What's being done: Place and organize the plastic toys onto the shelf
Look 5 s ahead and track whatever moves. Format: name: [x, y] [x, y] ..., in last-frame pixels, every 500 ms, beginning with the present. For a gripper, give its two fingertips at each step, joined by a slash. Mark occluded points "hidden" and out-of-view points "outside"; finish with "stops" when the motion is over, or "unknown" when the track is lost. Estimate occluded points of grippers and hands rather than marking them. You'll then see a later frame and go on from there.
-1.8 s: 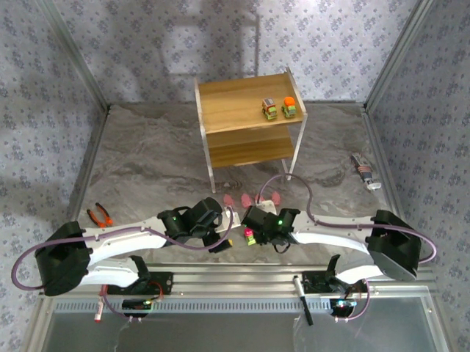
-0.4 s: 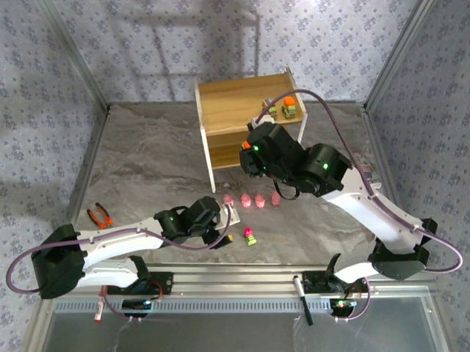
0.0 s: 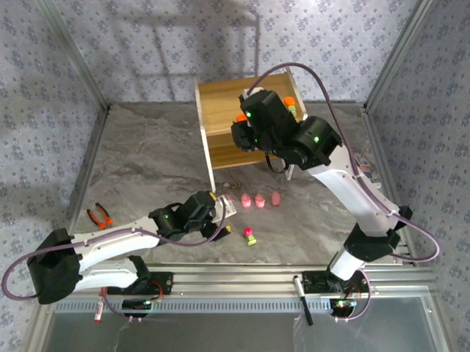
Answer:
green toy truck with orange drum: [242, 123] [250, 108] hidden hidden hidden hidden hidden hidden hidden [249, 112] [249, 112]
robot's left gripper: [215, 201]/[227, 226] [210, 193]/[224, 217] [210, 193]/[224, 217] [209, 194]/[223, 218] [209, 194]/[223, 218] [209, 194]/[223, 218] [209, 194]/[223, 218] [210, 196]/[224, 220] [216, 204]/[227, 229] [218, 209]/[228, 234] [211, 203]/[224, 227]
robot's right gripper: [238, 130]/[249, 128] [246, 114]/[256, 113] [246, 115]/[256, 114] [247, 115]/[258, 114] [246, 116]/[257, 114] [244, 116]/[256, 115] [242, 114]/[260, 111] [242, 127]/[262, 122] [256, 158]/[275, 154] [249, 197]/[268, 192] [243, 218]/[260, 212]

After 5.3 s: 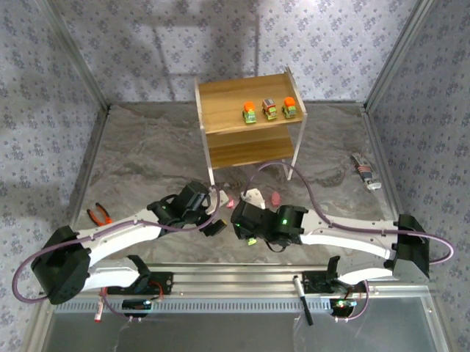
robot's left gripper: [209, 200]/[223, 222] [208, 201]/[223, 222] [207, 200]/[222, 221] [208, 200]/[223, 221] [208, 201]/[223, 221] [208, 200]/[223, 221] [208, 201]/[223, 221] [208, 201]/[223, 221] [208, 201]/[223, 221] [217, 208]/[229, 232] [214, 200]/[227, 224]
robot's right gripper: [240, 224]/[257, 218] [238, 233]/[255, 228] [241, 238]/[258, 234] [241, 239]/[258, 236] [244, 241]/[258, 238] [243, 240]/[254, 236] [245, 241]/[255, 237] [246, 240]/[253, 237] [243, 228]/[251, 226] [246, 200]/[254, 198] [243, 160]/[252, 158]

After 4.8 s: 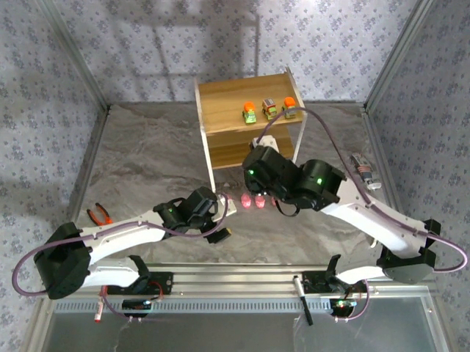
robot's left gripper: [216, 206]/[228, 230] [209, 192]/[225, 214] [209, 191]/[224, 213] [209, 192]/[224, 214] [209, 192]/[224, 214] [209, 192]/[224, 215] [209, 192]/[224, 215] [209, 193]/[224, 215] [208, 195]/[223, 217] [208, 189]/[225, 209] [208, 195]/[226, 213]
robot's right gripper: [250, 174]/[259, 172] [229, 142]/[238, 139] [231, 125]/[240, 123] [225, 120]/[234, 118] [225, 119]/[234, 117] [223, 120]/[233, 118] [222, 116]/[234, 114] [222, 119]/[237, 116] [253, 151]/[271, 147] [273, 189]/[294, 185] [290, 200]/[311, 200]

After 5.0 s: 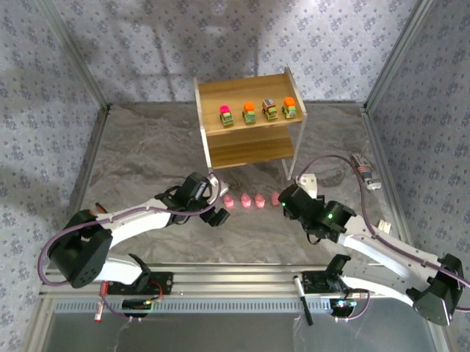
robot's right gripper: [290, 200]/[311, 200] [281, 204]/[301, 203] [275, 206]/[292, 204] [274, 206]/[288, 205] [272, 203]/[286, 203] [272, 201]/[284, 200] [271, 200]/[281, 199] [275, 197]/[280, 197] [279, 188]/[286, 188] [276, 173]/[283, 172] [273, 164]/[280, 163]

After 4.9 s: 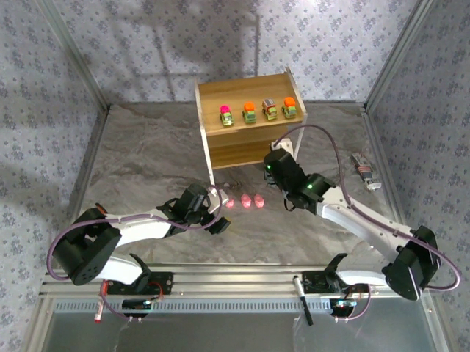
robot's left gripper: [212, 201]/[228, 219] [212, 201]/[228, 219] [212, 198]/[227, 217] [208, 192]/[225, 210] stops
robot's right gripper: [273, 164]/[279, 163] [271, 160]/[278, 159] [271, 154]/[278, 153] [272, 150]/[279, 149] [272, 149]/[278, 149] [269, 144]/[276, 144] [272, 147]/[279, 147] [273, 146]/[281, 146] [273, 144]/[280, 144] stops

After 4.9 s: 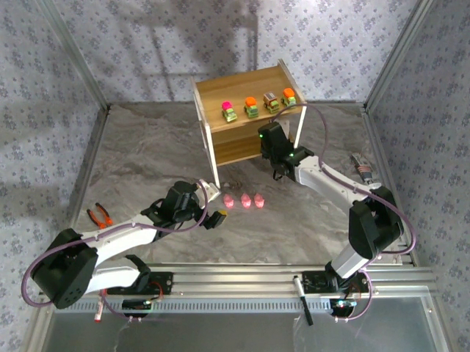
robot's right gripper: [270, 142]/[280, 143] [269, 143]/[281, 143] [267, 145]/[280, 145] [273, 150]/[287, 151] [277, 172]/[291, 171] [269, 199]/[281, 197] [259, 208]/[271, 205] [256, 207]/[268, 204] [255, 206]/[266, 204] [256, 203]/[263, 201] [258, 199]/[264, 198]

